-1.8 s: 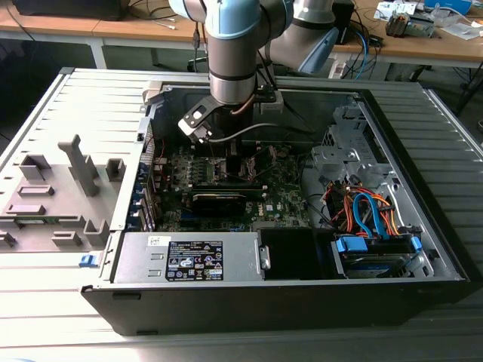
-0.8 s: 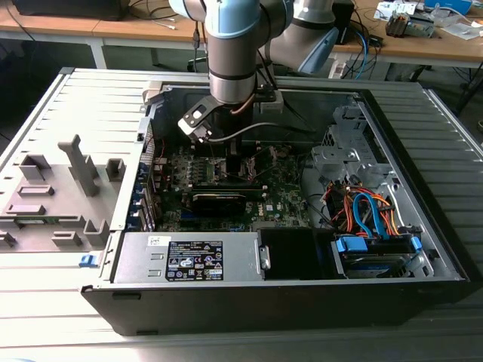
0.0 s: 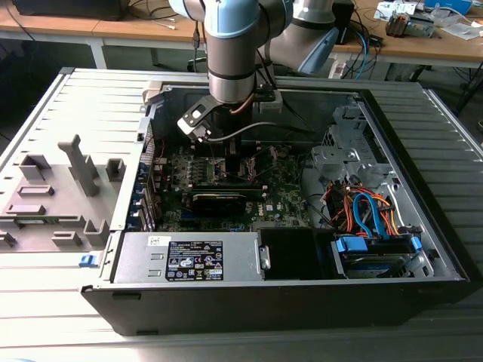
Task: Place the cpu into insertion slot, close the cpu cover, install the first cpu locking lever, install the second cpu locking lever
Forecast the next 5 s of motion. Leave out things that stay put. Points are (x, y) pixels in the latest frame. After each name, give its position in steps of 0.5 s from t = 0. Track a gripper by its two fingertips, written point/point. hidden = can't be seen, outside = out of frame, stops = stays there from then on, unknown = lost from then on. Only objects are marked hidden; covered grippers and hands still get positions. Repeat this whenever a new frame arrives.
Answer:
gripper: (233, 178)/(232, 162) (233, 178)/(232, 162) (233, 178)/(232, 161) (233, 174)/(232, 157) (233, 172)/(232, 158) (234, 171)/(234, 165) (234, 171)/(234, 171) (234, 172)/(233, 171) (234, 160)/(234, 160) (235, 150)/(235, 150) (235, 146)/(235, 146)

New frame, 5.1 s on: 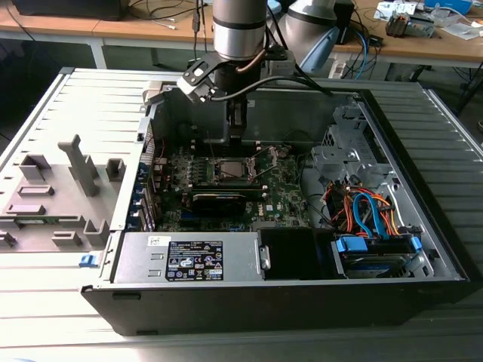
gripper: (235, 146)/(235, 146) (235, 146)/(235, 146) (235, 146)/(235, 146) (237, 147)/(237, 147) (248, 148)/(248, 148) (252, 148)/(252, 148) (259, 148)/(259, 148) (268, 150)/(267, 150) (274, 151)/(274, 150) (284, 152)/(284, 152) (287, 155)/(287, 155)

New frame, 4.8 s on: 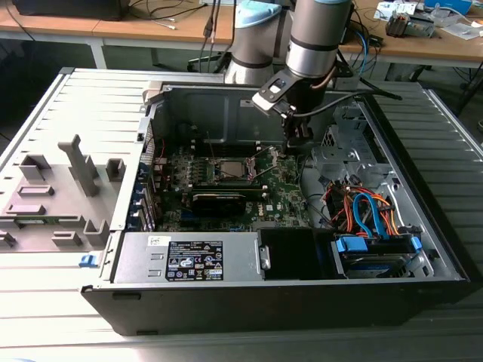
metal CPU socket cover: (263, 161) (263, 161) (257, 159) (249, 158) (242, 160) (238, 162) (236, 164) (235, 166) stops
gripper: (288, 154)/(288, 154) (285, 155)/(285, 155) (277, 155)/(277, 154) (256, 155)/(256, 155) (244, 159)/(244, 159) (235, 162)/(235, 162) (229, 165)/(229, 165) (228, 166)/(228, 166) (228, 168)/(228, 168) (228, 169)/(228, 168) (232, 166)/(232, 165)

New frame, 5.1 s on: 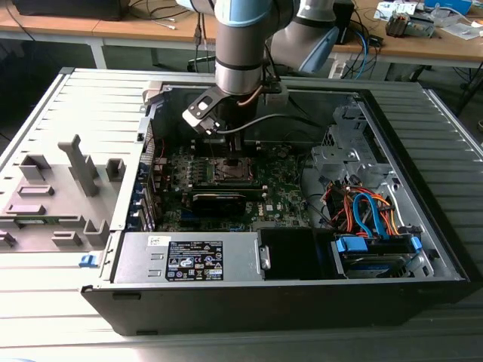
gripper: (233, 165)/(233, 165) (236, 161)/(236, 161) (237, 156)/(237, 156) stops

